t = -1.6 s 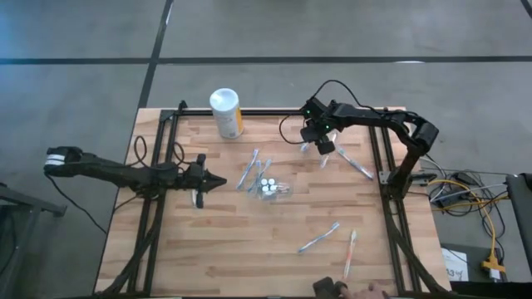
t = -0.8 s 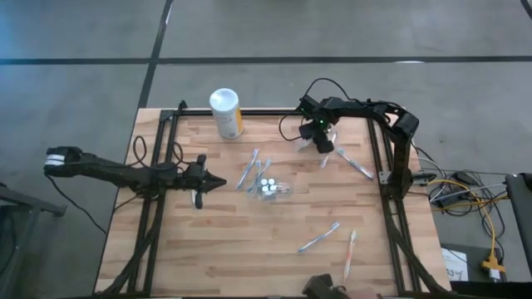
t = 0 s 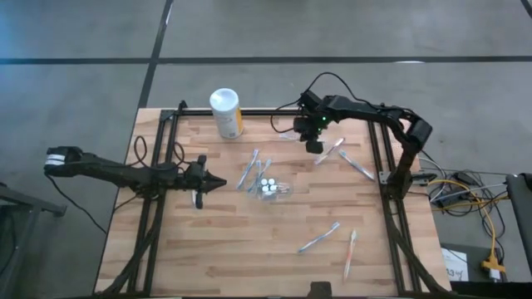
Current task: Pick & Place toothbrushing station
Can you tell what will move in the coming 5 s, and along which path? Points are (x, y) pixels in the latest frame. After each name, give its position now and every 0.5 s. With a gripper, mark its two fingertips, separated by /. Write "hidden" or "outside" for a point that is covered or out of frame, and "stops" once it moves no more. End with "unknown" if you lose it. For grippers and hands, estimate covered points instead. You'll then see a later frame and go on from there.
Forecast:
wrapped lavender toothbrush: (302, 138) (290, 144) (281, 152) (283, 168) (286, 170) (285, 176) (284, 177) (282, 179) stops
robot's right gripper: (300, 141)/(300, 141) (286, 144)/(286, 143) (280, 154)/(280, 154) (284, 171)/(284, 170) (286, 173)/(286, 173) (284, 178)/(284, 178) (283, 181)/(283, 181) (283, 182)/(283, 182) (282, 185)/(283, 183) (282, 189)/(283, 182) (297, 184)/(298, 176)

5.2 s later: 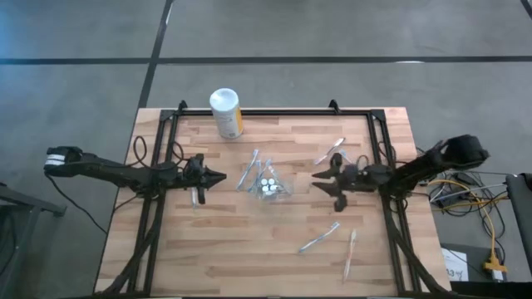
robot's left gripper: (226, 175)/(226, 176) (229, 179)/(229, 180) (209, 174)/(209, 175) (203, 192)/(205, 194) (188, 190)/(198, 194) (188, 185)/(199, 190) (188, 187)/(198, 192) (200, 193)/(205, 197) (206, 196)/(207, 197) (210, 190)/(210, 190) (213, 187)/(213, 187)
robot's right gripper: (312, 183)/(311, 177) (320, 197)/(320, 197) (321, 197)/(321, 197) (321, 193)/(321, 193) (319, 191)/(319, 191) stops

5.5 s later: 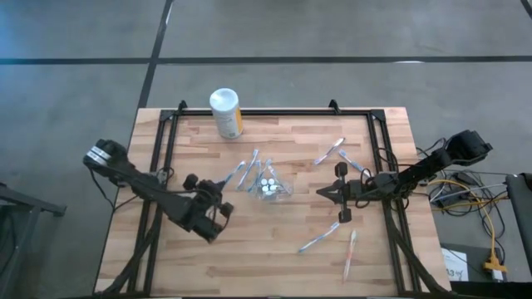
wrapped blue toothbrush: (228, 179) (238, 182) (253, 192) (267, 196) (265, 185) (250, 187) (247, 192) (248, 196) (250, 204) (259, 206) (264, 208)
robot's left gripper: (225, 182)/(225, 182) (233, 185)/(233, 185) (243, 190)/(243, 190) (272, 207)/(272, 207) (265, 179)/(265, 179) (245, 189)/(245, 189) (244, 195)/(244, 195) (244, 197)/(244, 197) (244, 206)/(244, 206) (256, 208)/(256, 208) (260, 210)/(260, 210)
robot's right gripper: (316, 192)/(316, 192) (316, 192)/(316, 192) (317, 196)/(317, 196) (315, 196)/(315, 196) (315, 197)/(315, 197) (314, 197)/(314, 197) (313, 198)/(313, 198) (313, 202)/(312, 201) (308, 217)/(305, 209) (281, 218)/(279, 203) (275, 212)/(273, 195)

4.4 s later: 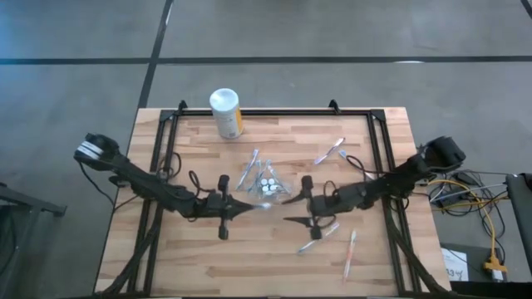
wrapped blue toothbrush: (258, 206) (263, 208) (267, 207) (269, 207) (269, 207) (271, 206) (275, 196) (280, 184) (285, 180) (289, 183) (291, 186)
robot's left gripper: (253, 207)/(253, 207) (259, 210)/(259, 210) (263, 208)/(263, 208) (263, 207)/(263, 207) (264, 207)/(264, 207) (259, 210)/(259, 215) (244, 219)/(244, 224) (233, 227)/(233, 227) (235, 226)/(235, 226) (237, 218)/(237, 218) (242, 206)/(242, 206)
robot's right gripper: (285, 218)/(283, 205) (278, 215)/(275, 198) (273, 214)/(269, 199) (273, 216)/(270, 206) (271, 212)/(271, 212) (273, 213)/(273, 212) (280, 200)/(280, 200) (284, 179)/(284, 179) (289, 178)/(290, 177) (295, 178)/(295, 178) (296, 181)/(296, 180)

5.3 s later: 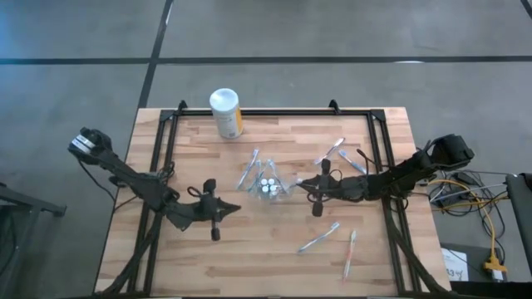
robot's left gripper: (240, 207)/(240, 207) (238, 209)/(238, 210) (239, 209)/(239, 209) (233, 182)/(233, 183) (231, 179)/(234, 184) (234, 180)/(239, 189) (238, 177)/(243, 186) (238, 174)/(243, 182) (230, 179)/(230, 179) (224, 175)/(225, 176) (222, 174)/(222, 174)

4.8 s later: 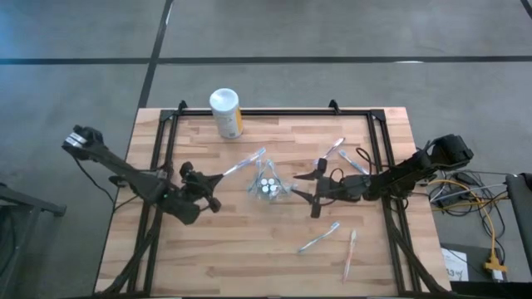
wrapped blue toothbrush: (243, 164) (246, 181) (237, 199) (224, 217) (217, 222) stops
robot's left gripper: (222, 175)/(223, 175) (221, 176)/(221, 176) (226, 204)/(226, 204) (206, 239)/(206, 240) (196, 234)/(200, 241) (205, 217)/(212, 226) (213, 208)/(220, 218) (217, 213)/(223, 223) (214, 211)/(219, 218) (220, 214)/(221, 214) (222, 216)/(222, 216)
robot's right gripper: (291, 190)/(293, 178) (286, 194)/(287, 181) (286, 200)/(286, 188) (286, 201)/(286, 189) (286, 203)/(286, 191) (296, 225)/(290, 213) (301, 229)/(294, 217) stops

